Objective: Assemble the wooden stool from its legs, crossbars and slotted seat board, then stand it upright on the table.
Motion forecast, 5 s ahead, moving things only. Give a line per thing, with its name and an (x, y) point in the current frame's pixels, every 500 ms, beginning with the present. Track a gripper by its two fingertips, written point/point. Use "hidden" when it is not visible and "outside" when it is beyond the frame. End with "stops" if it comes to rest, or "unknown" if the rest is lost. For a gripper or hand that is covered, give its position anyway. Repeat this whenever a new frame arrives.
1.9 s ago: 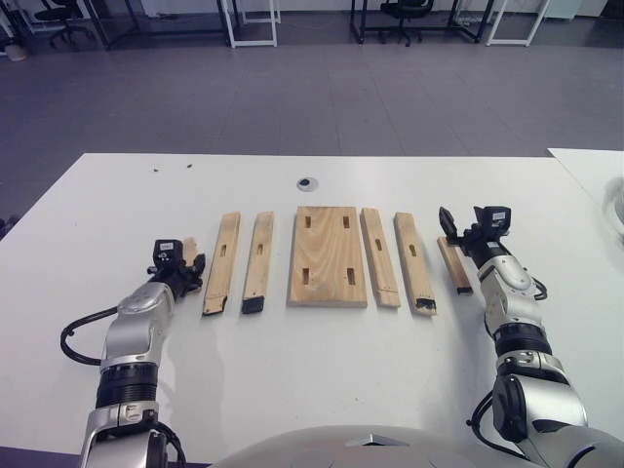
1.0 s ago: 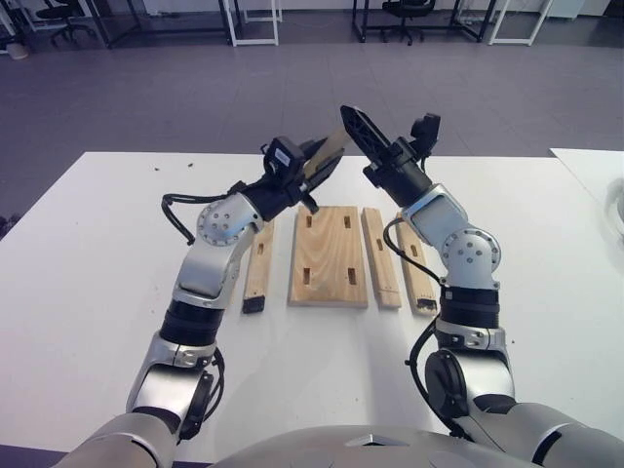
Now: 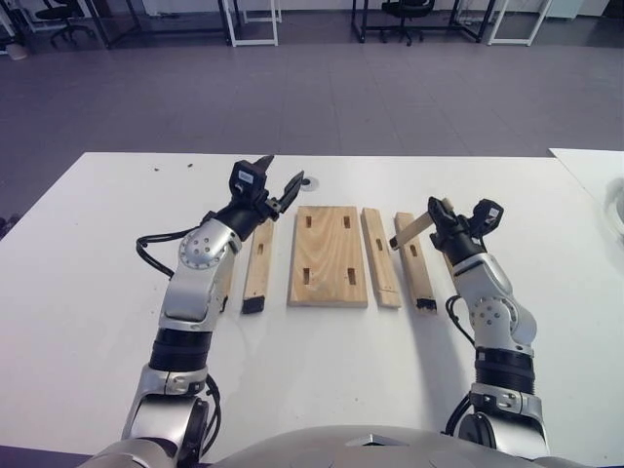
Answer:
plain wooden leg: (380, 257) (379, 257) (378, 257) (378, 257) (382, 257) (390, 257) (387, 257) (357, 215) (330, 205) (286, 226) (251, 236)
short wooden crossbar: (421, 224) (412, 225) (403, 224) (403, 219) (399, 224) (395, 227) (393, 227) (376, 190) (362, 189) (321, 213) (294, 230)
left gripper: (274, 155)/(303, 171) (270, 164)/(299, 177) (264, 174)/(293, 185) (264, 178)/(293, 186) (265, 179)/(294, 188) (266, 179)/(295, 189) (268, 179)/(296, 190) (300, 179)/(328, 178) (300, 157)/(318, 149) (255, 185)/(275, 176) (222, 203)/(241, 193)
right gripper: (430, 197)/(445, 201) (420, 198)/(434, 202) (410, 197)/(423, 200) (409, 191)/(425, 193) (401, 200)/(417, 202) (384, 224)/(408, 222) (376, 253)/(401, 247) (350, 223)/(372, 211) (329, 220)/(353, 205) (335, 239)/(357, 217) (364, 278)/(380, 256)

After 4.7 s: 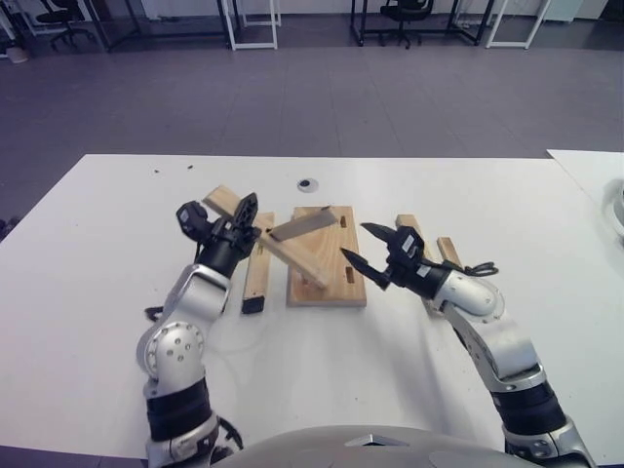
slotted wooden seat board: (328, 255) (318, 258) (317, 260) (335, 261) (340, 263) (343, 264) stops
wooden leg with black tip: (258, 262) (259, 263) (259, 263) (259, 262) (259, 262) (267, 238) (304, 180) (357, 161) (396, 197) (436, 233) (439, 239)
plain wooden leg: (266, 237) (252, 234) (268, 235) (292, 242) (300, 247) (305, 251) stops
short wooden crossbar: (302, 224) (298, 236) (318, 247) (343, 251) (352, 253) (358, 254) stops
left gripper: (234, 202)/(255, 193) (229, 202)/(250, 194) (257, 199)/(282, 197) (277, 212)/(301, 214) (255, 251)/(281, 254) (247, 254)/(273, 258) (273, 204)/(297, 215) (290, 165)/(319, 185) (267, 142)/(308, 164) (244, 120)/(298, 143) (262, 123)/(315, 148)
right gripper: (340, 248)/(360, 223) (351, 283)/(367, 260) (354, 274)/(370, 251) (390, 246)/(410, 228) (399, 238)/(422, 222) (404, 211)/(428, 201) (390, 139)/(409, 139) (384, 99)/(400, 102) (421, 141)/(438, 146) (459, 184)/(477, 190) (455, 191)/(474, 196)

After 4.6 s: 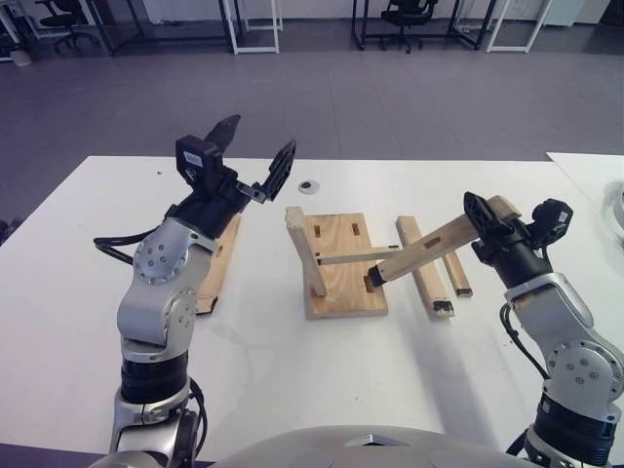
slotted wooden seat board: (343, 264) (346, 265) (348, 265) (349, 265) (347, 265) (345, 265) (342, 264) (341, 265) (342, 276) (341, 279) (337, 271)
wooden leg with black tip: (444, 240) (437, 239) (431, 238) (424, 238) (417, 238) (411, 238) (407, 241) (394, 248) (344, 271) (308, 263) (292, 206)
plain wooden leg: (305, 251) (311, 252) (317, 253) (320, 254) (319, 254) (316, 254) (308, 254) (299, 250) (285, 231) (296, 210) (343, 185)
short wooden crossbar: (358, 254) (363, 254) (369, 254) (371, 254) (369, 254) (365, 254) (358, 255) (346, 256) (316, 256) (303, 241) (319, 203)
left gripper: (240, 115)/(295, 138) (267, 125)/(320, 150) (295, 135)/(345, 162) (307, 140)/(357, 167) (293, 132)/(347, 158) (271, 111)/(329, 138) (241, 80)/(302, 107) (222, 78)/(280, 105) (246, 191)/(280, 223) (263, 251)/(283, 282) (271, 232)/(291, 254)
right gripper: (466, 192)/(485, 199) (452, 191)/(471, 196) (438, 190)/(457, 193) (414, 204)/(436, 202) (387, 226)/(414, 218) (393, 211)/(418, 203) (419, 172)/(439, 168) (436, 154)/(449, 151) (410, 217)/(418, 205) (389, 258)/(395, 240) (376, 263)/(382, 244)

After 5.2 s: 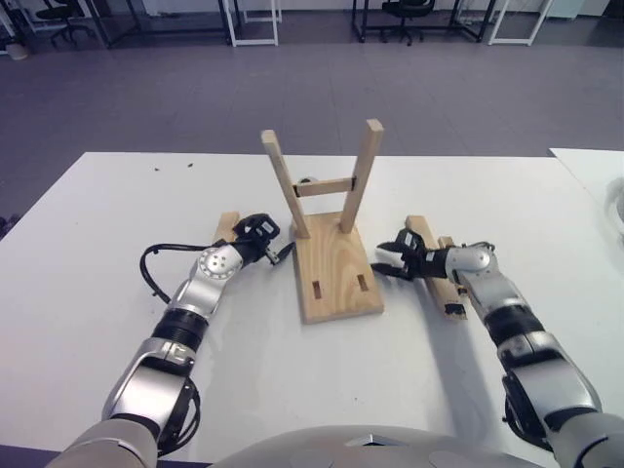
wooden leg with thin black edging: (216, 263) (216, 263) (216, 263) (216, 263) (216, 263) (216, 263) (216, 264) (208, 265) (200, 268) (189, 267) (187, 267)
plain wooden leg: (362, 175) (366, 178) (370, 180) stops
short wooden crossbar: (458, 266) (457, 244) (456, 222) (417, 199) (354, 174) (220, 211) (185, 226) (185, 230) (187, 229) (176, 229) (174, 229)
left gripper: (274, 224)/(294, 243) (283, 198)/(313, 213) (293, 171)/(331, 183) (309, 156)/(342, 160) (329, 147)/(349, 140) (206, 192)/(221, 184) (166, 210)/(182, 203) (167, 213)/(184, 207) (174, 214)/(192, 209) (175, 239)/(199, 241) (169, 269)/(193, 275)
right gripper: (371, 265)/(376, 246) (403, 246)/(415, 233) (435, 226)/(453, 220) (410, 206)/(430, 198) (348, 185)/(366, 170) (356, 219)/(375, 201) (365, 241)/(383, 224) (364, 245)/(383, 229) (362, 242)/(381, 227) (359, 235)/(378, 219) (356, 233)/(375, 217)

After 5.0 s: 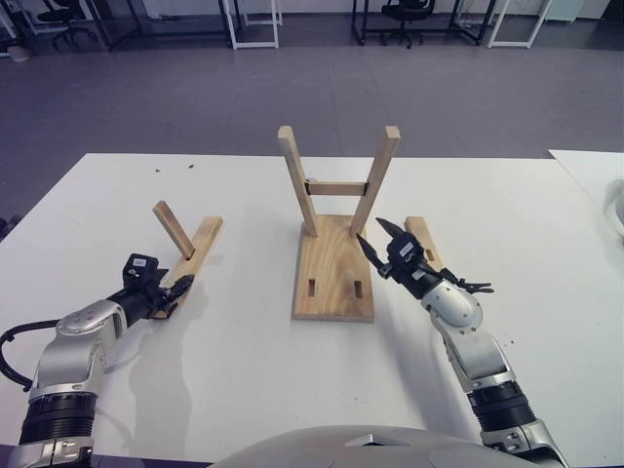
slotted wooden seat board: (332, 267) (332, 267) (332, 267) (332, 267) (338, 266) (351, 265) (362, 263) stops
wooden leg with thin black edging: (187, 267) (191, 244) (257, 234) (324, 224) (376, 221) (406, 229) (430, 233) stops
wooden leg with black tip: (297, 181) (297, 181) (297, 181) (297, 181) (301, 182) (309, 184) stops
plain wooden leg: (373, 181) (373, 181) (373, 181) (373, 181) (375, 180) (380, 178) (384, 175) stops
wooden leg with ragged black tape: (431, 267) (431, 267) (431, 267) (431, 267) (431, 267) (431, 267) (431, 267) (431, 267) (426, 252) (399, 175) (373, 98)
short wooden crossbar: (336, 188) (336, 188) (336, 188) (336, 188) (339, 188) (346, 187) stops
short wooden crossbar: (174, 229) (174, 211) (236, 205) (299, 200) (344, 206) (364, 227) (380, 242) stops
left gripper: (169, 269)/(193, 275) (167, 258)/(192, 263) (213, 243)/(236, 257) (260, 228)/(280, 251) (289, 227)/(310, 253) (294, 245)/(320, 270) (297, 259)/(327, 282) (285, 256)/(315, 278) (279, 235)/(309, 254) (287, 145)/(316, 157) (295, 54)/(324, 59)
right gripper: (356, 233)/(375, 217) (359, 225)/(378, 214) (370, 201)/(389, 196) (381, 177)/(399, 178) (395, 168)/(413, 172) (412, 181)/(430, 182) (426, 189)/(444, 188) (447, 156)/(474, 158) (411, 254)/(439, 252) (391, 195)/(422, 180) (371, 135)/(404, 108)

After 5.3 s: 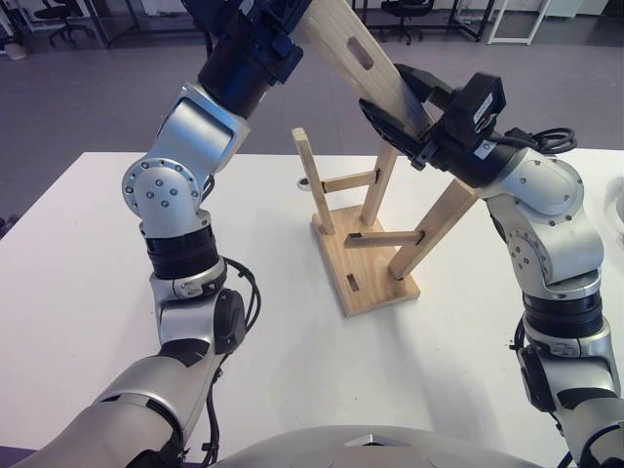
slotted wooden seat board: (363, 261) (362, 261) (361, 261) (349, 258) (327, 254) (327, 254) (327, 254) (327, 255) (328, 256) (336, 254) (345, 251)
wooden leg with thin black edging: (433, 229) (432, 229) (431, 229) (410, 231) (371, 236) (371, 236) (371, 235) (371, 236) (373, 238) (386, 236) (403, 231)
wooden leg with black tip: (313, 182) (313, 182) (312, 182) (309, 177) (303, 169) (304, 168) (305, 168) (306, 169) (307, 171) (311, 170) (312, 169)
wooden leg with ragged black tape: (357, 52) (316, 116) (276, 180) (251, 222) (251, 228) (260, 225) (269, 221) (274, 220) (277, 223) (291, 224) (304, 226)
short wooden crossbar: (349, 183) (349, 183) (349, 182) (345, 180) (337, 178) (338, 179) (339, 179) (340, 180) (342, 181) (346, 179) (348, 175)
short wooden crossbar: (383, 239) (382, 239) (380, 240) (360, 237) (321, 231) (320, 230) (320, 229) (320, 230) (322, 233) (336, 234) (352, 235)
left gripper: (300, 0)/(329, 0) (273, 73)/(297, 70) (245, 147)/(265, 140) (227, 195)/(245, 186) (228, 203)/(246, 194) (239, 198)/(259, 190) (250, 192)/(272, 185) (256, 191)/(279, 185) (260, 194)/(283, 189) (265, 159)/(295, 156) (259, 104)/(301, 105)
right gripper: (359, 99)/(394, 64) (378, 165)/(406, 134) (396, 231)/(417, 203) (392, 276)/(409, 250) (357, 281)/(373, 252) (332, 244)/(350, 209) (307, 207)/(328, 167) (294, 196)/(312, 154) (298, 214)/(310, 174) (310, 196)/(329, 155) (324, 168)/(351, 125)

